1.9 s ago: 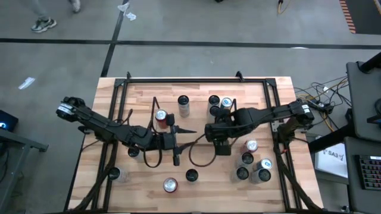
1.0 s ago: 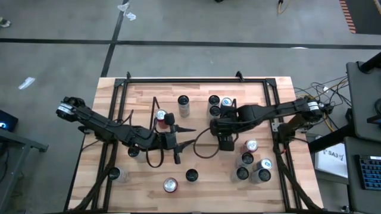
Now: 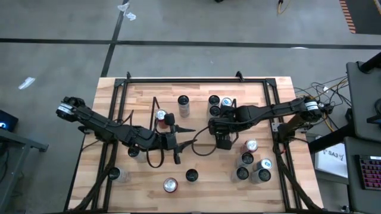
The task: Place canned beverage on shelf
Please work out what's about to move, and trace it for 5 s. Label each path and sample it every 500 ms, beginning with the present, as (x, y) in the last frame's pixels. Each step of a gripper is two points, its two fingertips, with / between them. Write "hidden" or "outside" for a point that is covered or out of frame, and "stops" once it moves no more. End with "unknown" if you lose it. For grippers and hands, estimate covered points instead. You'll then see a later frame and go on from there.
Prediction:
robot's left gripper: (196, 131)/(197, 139) (196, 131)/(197, 139) (196, 131)/(197, 139) (196, 131)/(197, 139) (196, 131)/(197, 139) (195, 132)/(197, 139) (195, 132)/(196, 140) (194, 129)/(195, 136) (187, 132)/(188, 139) (175, 124)/(177, 132) (171, 121)/(173, 129)
robot's right gripper: (218, 135)/(220, 124) (219, 134)/(221, 122) (210, 130)/(211, 124) (210, 130)/(210, 129) (217, 128)/(217, 128) (218, 127)/(218, 127) (223, 129)/(223, 129) (227, 136)/(227, 136) (227, 137)/(227, 136) (223, 133)/(223, 133) (223, 130)/(223, 130)

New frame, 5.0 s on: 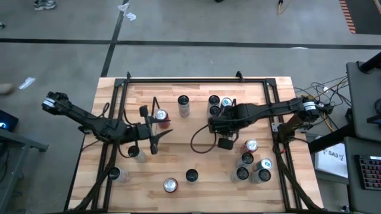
robot's right gripper: (223, 130)/(223, 130) (224, 131)/(224, 131) (224, 129)/(224, 129) (224, 125)/(224, 124) (224, 129)/(224, 129) (224, 132)/(224, 132) (225, 131)/(225, 131) (225, 135)/(225, 135) (225, 127)/(225, 127) (223, 122)/(223, 122) (225, 119)/(225, 119)

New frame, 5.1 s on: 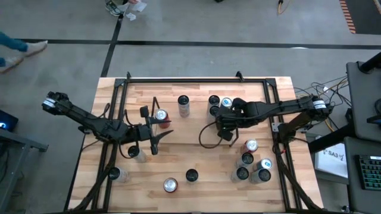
robot's right gripper: (226, 119)/(226, 118) (226, 117)/(226, 116) (223, 121)/(223, 121) (225, 123)/(225, 123) (225, 121)/(225, 121) (229, 123)/(229, 123) (228, 120)/(228, 120) (228, 123)/(228, 123) (227, 122)/(227, 122) (227, 124)/(227, 124) (224, 129)/(224, 129)

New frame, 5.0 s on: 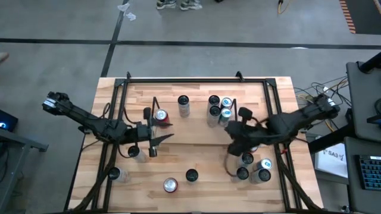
red soda can: (171, 185) (171, 185) (171, 185) (171, 185) (171, 185) (171, 185) (171, 185) (171, 185) (170, 185) (168, 178) (170, 155)
robot's left gripper: (174, 126)/(174, 134) (188, 148)/(188, 156) (175, 160)/(175, 167) (171, 170)/(171, 177) (170, 169)/(172, 186) (173, 174)/(174, 192) (173, 178)/(174, 196) (172, 174)/(174, 192) (173, 179)/(174, 192) (169, 174)/(170, 188) (173, 144)/(174, 157)
robot's right gripper: (224, 129)/(224, 129) (219, 148)/(219, 147) (221, 153)/(221, 152) stops

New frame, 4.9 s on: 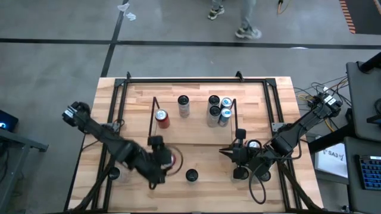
red soda can: (169, 159) (176, 140) (177, 139) (179, 133) stops
robot's left gripper: (172, 151)/(173, 164) (179, 133)/(179, 145) (180, 131)/(181, 143) (181, 126)/(183, 137) (180, 125)/(183, 137) (179, 124)/(182, 137) (178, 119)/(181, 132) (173, 124)/(175, 136) (162, 119)/(164, 124) (154, 116)/(155, 118) (155, 116)/(156, 118)
robot's right gripper: (219, 151)/(219, 151) (219, 151)/(219, 151) (219, 151)/(219, 151) (219, 151)/(219, 151) (219, 151)/(219, 151) (219, 151)/(219, 151) (214, 144)/(214, 144) (201, 137)/(201, 136) (191, 131)/(191, 131) (188, 126)/(188, 125) (188, 127)/(188, 127)

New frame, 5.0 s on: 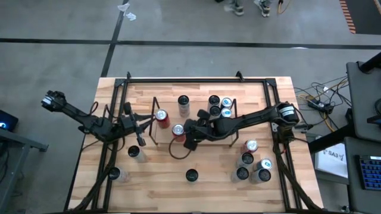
red soda can: (179, 133) (178, 133) (172, 133) (167, 133) (165, 132) stops
robot's left gripper: (155, 116)/(156, 118) (155, 116)/(156, 118) (155, 116)/(156, 118) (155, 116)/(156, 118) (155, 116)/(156, 118) (155, 116)/(156, 118) (155, 116)/(156, 118) (160, 123)/(160, 125) (173, 133)/(174, 135) (162, 131)/(163, 133) (159, 129)/(160, 130)
robot's right gripper: (188, 127)/(188, 127) (186, 131)/(186, 131) (183, 130)/(183, 130) (175, 133)/(175, 133) (171, 134)/(171, 134) (169, 133)/(169, 133) (169, 132)/(169, 132) (180, 130)/(180, 130) (203, 137)/(203, 137) (212, 140)/(212, 140) (212, 141)/(212, 140)

